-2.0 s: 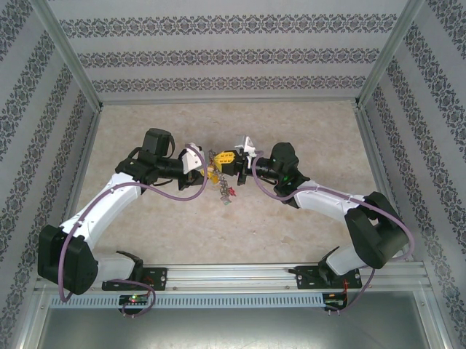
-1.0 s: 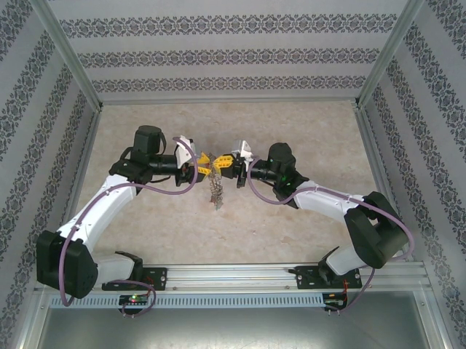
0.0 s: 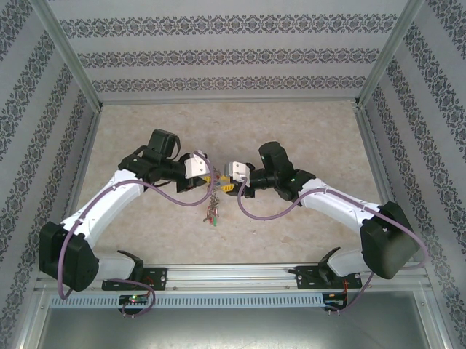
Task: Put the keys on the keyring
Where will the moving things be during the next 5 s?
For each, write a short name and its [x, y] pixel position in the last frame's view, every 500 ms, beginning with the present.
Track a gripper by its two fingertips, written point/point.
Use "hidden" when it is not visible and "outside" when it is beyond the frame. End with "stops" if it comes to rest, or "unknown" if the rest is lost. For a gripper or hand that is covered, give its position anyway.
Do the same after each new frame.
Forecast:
metal keyring with colored tagged keys: [214, 195] [213, 198] [213, 190] [221, 181] [224, 182] [222, 191] stops
robot's left gripper: [210, 178]/[210, 178] [212, 182]/[212, 182] [212, 178]/[212, 182] [214, 172]/[214, 178] [217, 169]/[218, 175] [210, 167]/[211, 172] [210, 173]/[212, 185] [213, 173]/[216, 186] [208, 179]/[211, 195] [210, 181]/[213, 189] [214, 182]/[216, 191]
robot's right gripper: [221, 188]/[222, 181] [216, 186]/[216, 177] [214, 178]/[215, 177] [218, 167]/[218, 166] [219, 162]/[219, 162] [221, 169]/[221, 168] [222, 174]/[222, 173] [220, 173]/[220, 172] [219, 179]/[219, 178] [219, 179]/[219, 178] [215, 179]/[215, 179]

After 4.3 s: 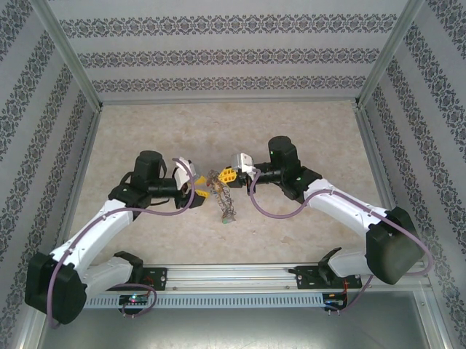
metal keyring with colored tagged keys: [221, 195] [221, 194] [220, 192] [220, 192] [223, 197] [222, 195] [215, 185] [209, 176] [208, 171] [211, 170] [213, 167]
robot's left gripper: [206, 182]/[210, 195] [213, 182]/[215, 191] [218, 183]/[220, 193] [219, 186]/[220, 193] [217, 192]/[217, 193] [214, 190]/[214, 191] [209, 185]/[209, 186] [202, 158]/[202, 159] [193, 142]/[193, 143] [198, 144]/[198, 144] [213, 146]/[213, 146]
robot's right gripper: [219, 179]/[219, 178] [216, 180]/[216, 179] [215, 179]/[215, 178] [215, 179]/[215, 178] [216, 183]/[216, 183] [218, 190]/[218, 189] [218, 189]/[217, 184] [238, 182]/[239, 172] [249, 186]/[251, 175] [248, 187]/[258, 159] [251, 183]/[264, 158]

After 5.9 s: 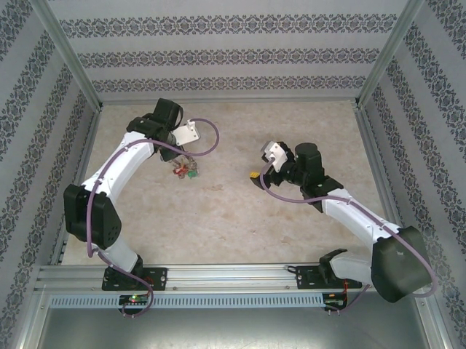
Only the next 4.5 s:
metal keyring with colored tagged keys: [181, 160] [203, 169] [226, 169] stops
robot's left gripper: [175, 147]/[175, 147] [208, 150]/[208, 150] [242, 165]/[242, 165] [262, 168]/[264, 173] [243, 140]/[248, 152] [137, 143]/[163, 153] [138, 175]/[162, 178] [144, 165]/[168, 169] [140, 166]/[164, 167] [140, 166]/[164, 167]
robot's right gripper: [252, 171]/[267, 150] [260, 165]/[279, 146] [270, 165]/[291, 149] [285, 164]/[310, 152] [295, 160]/[323, 151] [311, 143]/[343, 139] [303, 173]/[329, 173] [304, 160]/[330, 161] stops

